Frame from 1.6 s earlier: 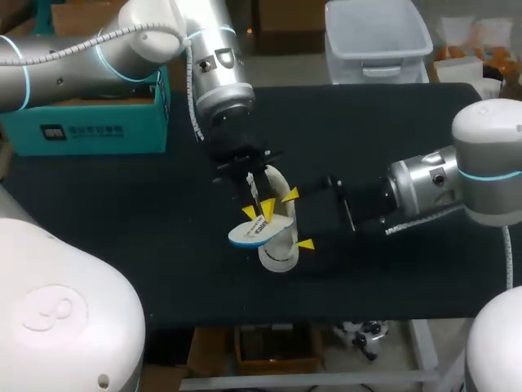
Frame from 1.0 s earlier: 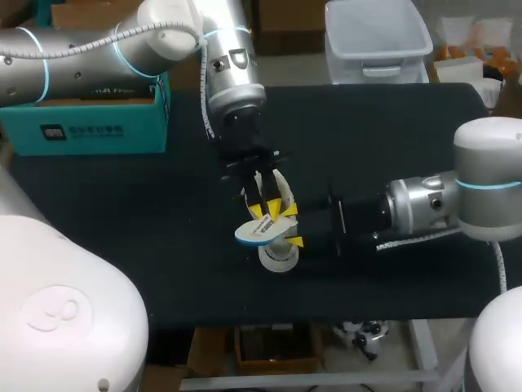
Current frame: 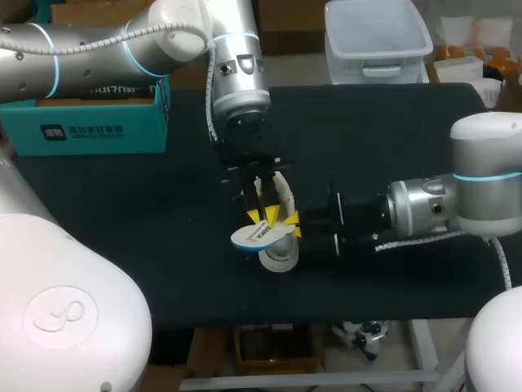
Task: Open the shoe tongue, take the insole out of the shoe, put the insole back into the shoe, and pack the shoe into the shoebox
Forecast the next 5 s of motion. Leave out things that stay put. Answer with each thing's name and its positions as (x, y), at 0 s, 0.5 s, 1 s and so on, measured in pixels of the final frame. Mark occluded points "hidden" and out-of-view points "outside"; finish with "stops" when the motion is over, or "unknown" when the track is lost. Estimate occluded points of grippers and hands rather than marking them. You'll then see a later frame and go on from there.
white insole with blue underside: (265, 236) (272, 244) (279, 252) (278, 255) (279, 253) (281, 252) (282, 251) (282, 249) (279, 248) (279, 247) (279, 244)
robot's left gripper: (268, 219) (254, 206) (244, 183) (244, 160) (247, 159) (234, 177) (232, 201) (236, 211) (243, 227) (252, 232) (255, 232)
robot's right gripper: (288, 229) (290, 231) (293, 233) (292, 238) (293, 236) (294, 234) (295, 235) (295, 232) (293, 230) stops

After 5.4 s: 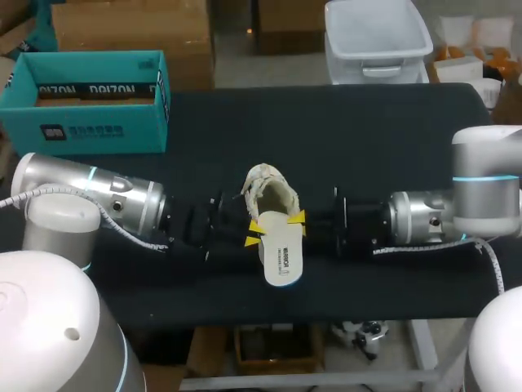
white insole with blue underside: (281, 244) (280, 240) (280, 236) (280, 233) (279, 229) (279, 226) stops
robot's left gripper: (258, 233) (258, 231) (259, 229) (259, 228) (262, 229) (265, 229) (263, 225) (265, 226) (263, 224) stops

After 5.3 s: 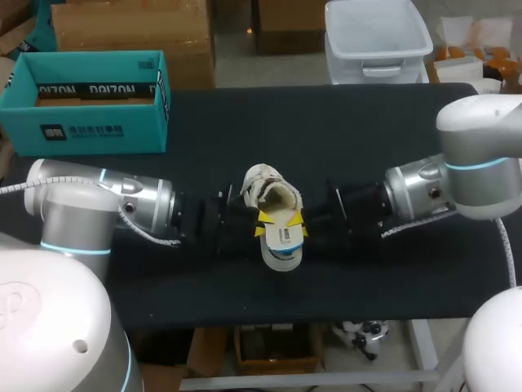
white insole with blue underside: (281, 222) (281, 220) (281, 218) stops
robot's right gripper: (294, 229) (294, 233) (292, 226) (293, 223) (298, 225) (295, 228) (294, 228) (293, 225) (291, 218) (297, 220) (298, 225)

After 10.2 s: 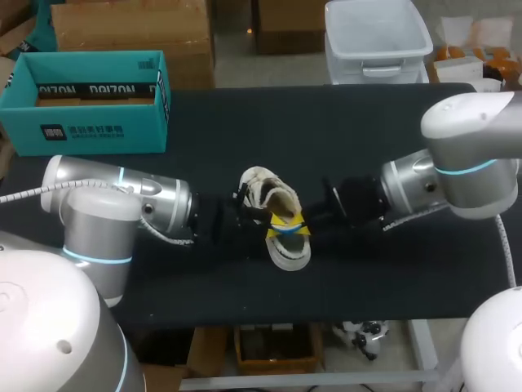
white insole with blue underside: (281, 213) (281, 215) (281, 216) (281, 216) (282, 217) (283, 219) (283, 220) (282, 220) (282, 221) stops
robot's left gripper: (278, 225) (281, 226) (280, 225) (280, 222) (264, 203) (250, 192) (243, 188) (233, 183) (211, 175) (194, 167) (192, 169)
robot's right gripper: (297, 228) (298, 225) (304, 228) (302, 225) (302, 229) (305, 233) (302, 229) (303, 223) (297, 231) (295, 241) (294, 230)

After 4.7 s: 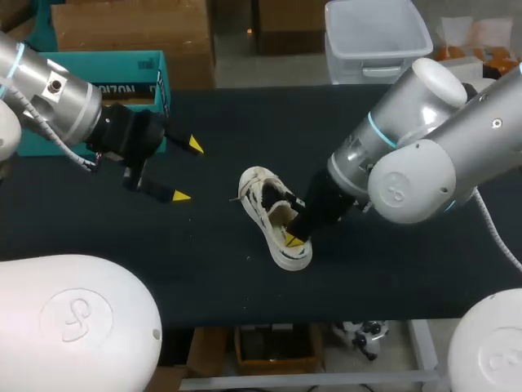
robot's left gripper: (190, 170) (194, 169) (183, 173) (182, 176) (196, 193) (199, 202) (211, 214) (217, 228) (239, 224) (251, 224) (253, 227)
robot's right gripper: (293, 242) (301, 222) (322, 204) (332, 201) (337, 197) (343, 195) (359, 181) (366, 170) (370, 166) (369, 164) (375, 161)

